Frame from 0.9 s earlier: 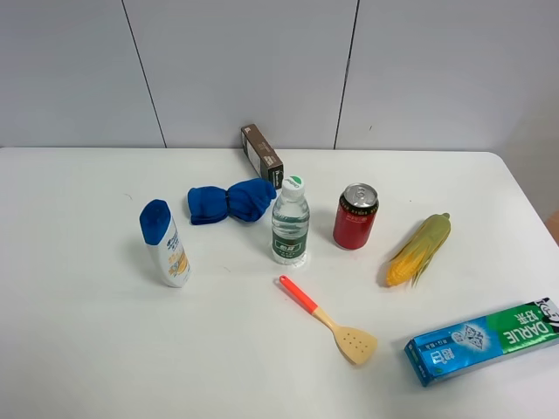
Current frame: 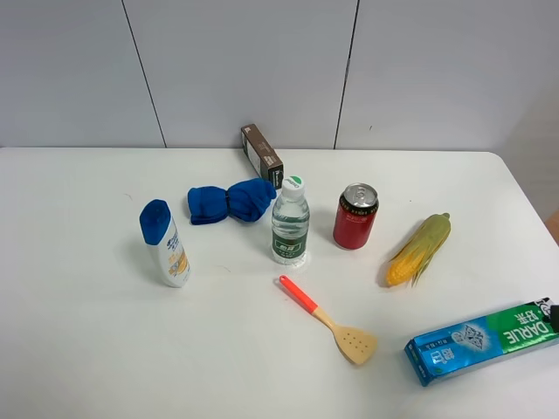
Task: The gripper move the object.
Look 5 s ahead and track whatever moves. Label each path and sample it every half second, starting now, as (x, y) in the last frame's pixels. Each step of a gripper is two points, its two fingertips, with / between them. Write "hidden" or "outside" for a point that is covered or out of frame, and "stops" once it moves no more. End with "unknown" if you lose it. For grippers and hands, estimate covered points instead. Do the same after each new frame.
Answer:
yellow corn cob with green husk: (419, 250) (419, 250) (419, 250) (419, 250) (419, 250) (419, 250) (419, 250) (420, 232) (421, 215) (408, 144) (385, 150)
black robot gripper: outside outside outside (444, 198)/(483, 248) (436, 207)/(474, 252) (406, 217)/(444, 258) (406, 230)/(438, 264) (412, 216)/(439, 248) (417, 201)/(439, 232) (413, 134)/(421, 163) (387, 144)/(393, 166)

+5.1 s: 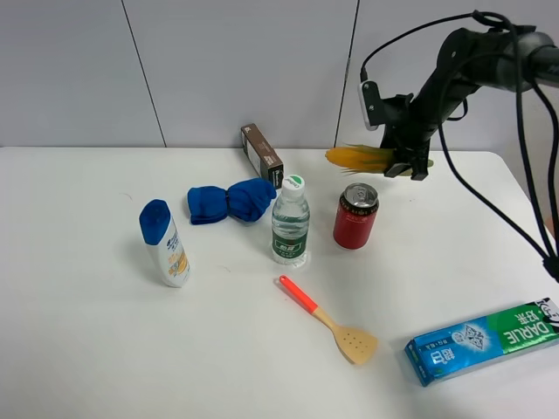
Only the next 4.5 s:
yellow corn cob with green husk: (378, 161) (345, 170) (340, 170) (341, 175) (345, 180) stops
black robot gripper: (379, 155)/(385, 175) (348, 164)/(353, 184) (343, 161)/(347, 183) (342, 156)/(347, 183) (350, 134)/(354, 166) (370, 95)/(371, 131) outside outside outside outside

